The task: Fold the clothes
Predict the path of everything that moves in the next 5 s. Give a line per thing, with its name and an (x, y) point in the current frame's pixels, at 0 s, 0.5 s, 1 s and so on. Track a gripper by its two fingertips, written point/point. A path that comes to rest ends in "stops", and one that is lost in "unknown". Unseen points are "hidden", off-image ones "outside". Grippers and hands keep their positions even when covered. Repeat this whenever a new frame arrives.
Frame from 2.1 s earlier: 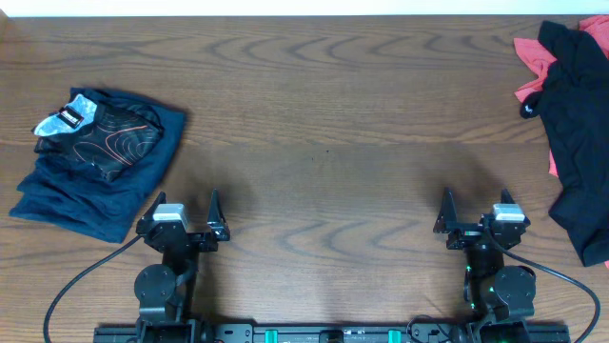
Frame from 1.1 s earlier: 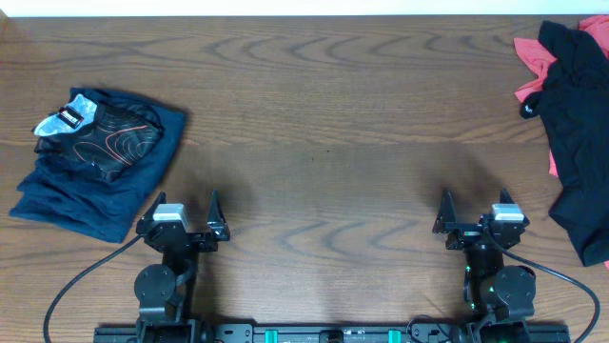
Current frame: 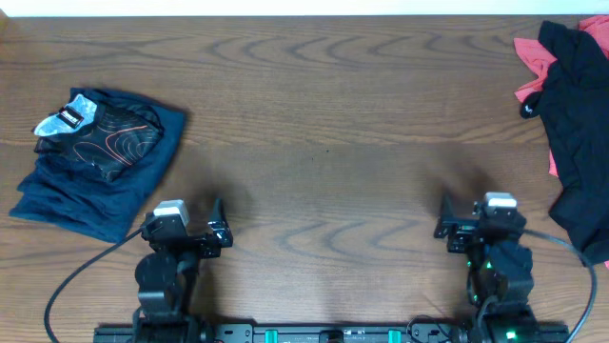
black t-shirt: (582, 138) (582, 138) (582, 138) (582, 138) (582, 138) (573, 133) (488, 133) (475, 132) (475, 132) (471, 131) (432, 122)
robot's left gripper: (173, 207)/(219, 200) (166, 187)/(215, 176) (170, 177)/(217, 166) (170, 177)/(217, 166) (170, 178)/(218, 166) (170, 178)/(218, 167) (170, 175)/(218, 163) (211, 156)/(252, 150) (325, 156)/(359, 155) (377, 154)/(391, 151) (308, 117)/(308, 116)
robot's right gripper: (447, 195)/(499, 199) (483, 149)/(538, 159) (517, 97)/(558, 108) (521, 110)/(553, 125) (543, 118)/(543, 118) (511, 90)/(511, 90) (334, 56)/(362, 45) (424, 111)/(477, 108) (503, 142)/(561, 159) (499, 147)/(557, 163) (498, 148)/(556, 164)

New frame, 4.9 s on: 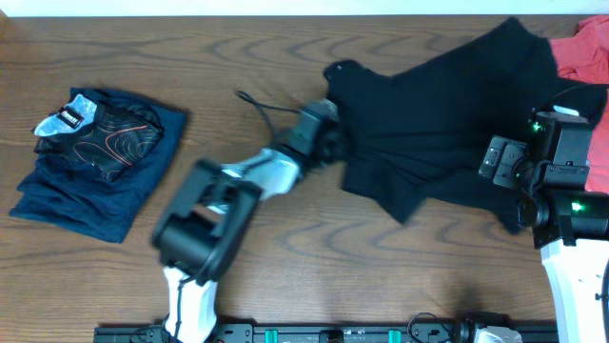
black t-shirt: (462, 126) (352, 111) (349, 111) (349, 111) (349, 111) (344, 129) (343, 133) (343, 133) (342, 136) (334, 153) (324, 179)
robot's left gripper: (346, 142)/(347, 141) (226, 123)/(256, 99) (300, 160)/(335, 150) (311, 152)/(335, 141) (316, 149)/(316, 149) (251, 214)/(256, 212) (271, 204)/(300, 190) (290, 202)/(321, 194) (306, 195)/(333, 195) (288, 235)/(289, 235) (265, 261)/(271, 259)
robot's right gripper: (498, 148)/(556, 164) (497, 151)/(554, 168) (493, 154)/(551, 170) (492, 156)/(550, 171) (492, 156)/(549, 171) (492, 156)/(549, 172) (491, 159)/(549, 174) (490, 159)/(547, 175) (489, 162)/(546, 177) stops

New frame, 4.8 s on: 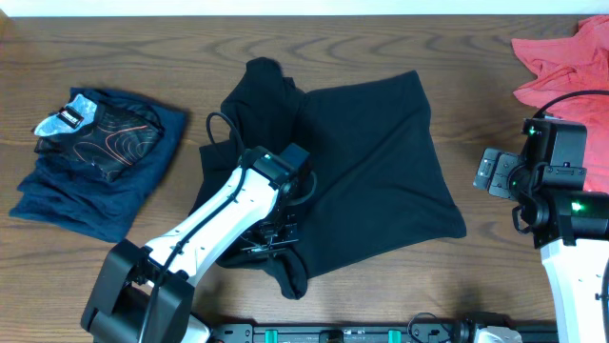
black t-shirt: (324, 178) (324, 179) (324, 179) (337, 169) (350, 159) (354, 175) (354, 175) (357, 170) (360, 156) (363, 149) (363, 152)
robot's left gripper: (268, 258)/(272, 258) (252, 280)/(256, 279) (255, 276)/(258, 275) (253, 260)/(254, 260) (276, 228)/(277, 228) (279, 284)/(311, 288) (265, 194)/(272, 193) (277, 178)/(282, 178) (246, 149)/(265, 149) (245, 192)/(270, 186) (269, 214)/(271, 213)
robot's right gripper: (489, 162)/(546, 176) (456, 183)/(490, 191) (431, 215)/(465, 227) (446, 216)/(446, 216) (510, 200)/(510, 200) (517, 204)/(517, 204) stops

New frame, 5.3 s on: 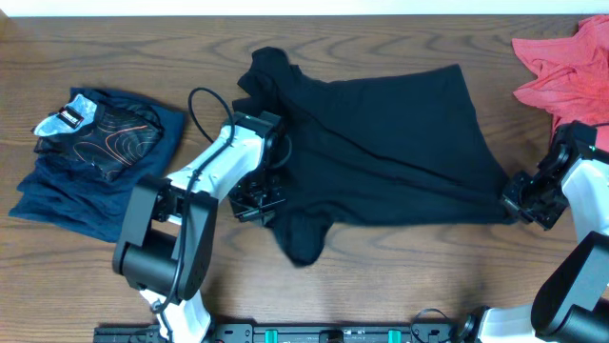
black t-shirt: (364, 154) (367, 152) (364, 150) (364, 145) (360, 141) (360, 141) (360, 141) (360, 141) (360, 141) (359, 142) (355, 159)
robot's left gripper: (260, 227)/(261, 227) (237, 211)/(238, 211) (245, 190)/(246, 189) (246, 173)/(247, 173) (245, 155)/(246, 154) (244, 151)/(257, 146) (248, 179)/(270, 171) (230, 182)/(254, 176) (211, 178)/(234, 168) (218, 186)/(240, 177) (202, 203)/(223, 193)
robot's right gripper: (511, 216)/(511, 216) (518, 217)/(518, 217) (513, 200)/(513, 200) (499, 195)/(499, 195) (504, 172)/(504, 172) (506, 149)/(514, 158) (512, 172)/(527, 185) (498, 175)/(520, 192) (490, 176)/(509, 191) (492, 188)/(492, 188) (508, 219)/(508, 219)

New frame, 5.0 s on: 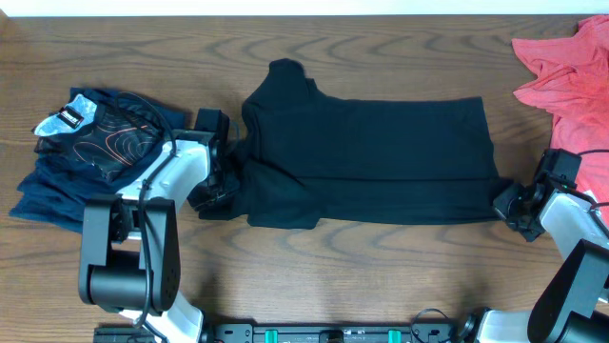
robot's left gripper: (202, 203)/(223, 193) (192, 199)/(215, 189) (260, 191)/(288, 194) (302, 216)/(328, 229) (313, 211)/(336, 224) (315, 212)/(316, 213) (311, 152)/(333, 167) (265, 181)/(291, 188) (244, 185)/(270, 186) stops
robot's right gripper: (508, 219)/(508, 219) (506, 224)/(519, 238) (510, 206)/(534, 232) (509, 207)/(534, 233) (508, 208)/(533, 234) (508, 209)/(533, 235) (508, 209)/(533, 236) (510, 192)/(536, 217) (504, 201)/(517, 212) (510, 207)/(510, 207) (508, 162)/(508, 162)

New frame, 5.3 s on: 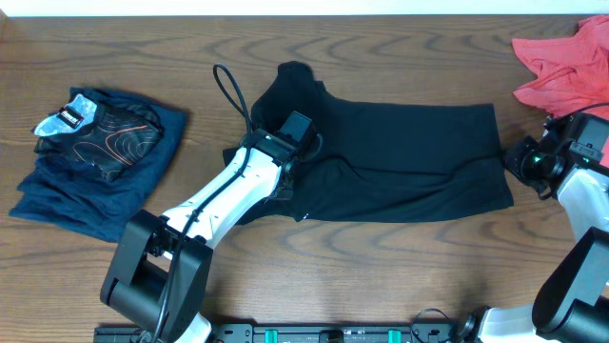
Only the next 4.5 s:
black t-shirt: (364, 158) (368, 161) (380, 170) (392, 179) (396, 182) stops
robot's left gripper: (244, 185)/(270, 187) (241, 185)/(266, 185) (238, 187)/(263, 187) (232, 199)/(257, 197) (261, 171)/(294, 179) (303, 194)/(330, 212) (295, 188)/(295, 188) (272, 177)/(274, 178) (278, 183)/(297, 192) (242, 168)/(259, 166)
robot's right gripper: (503, 153)/(509, 159) (505, 190)/(515, 198) (512, 218)/(512, 218) (534, 257)/(534, 258) stops

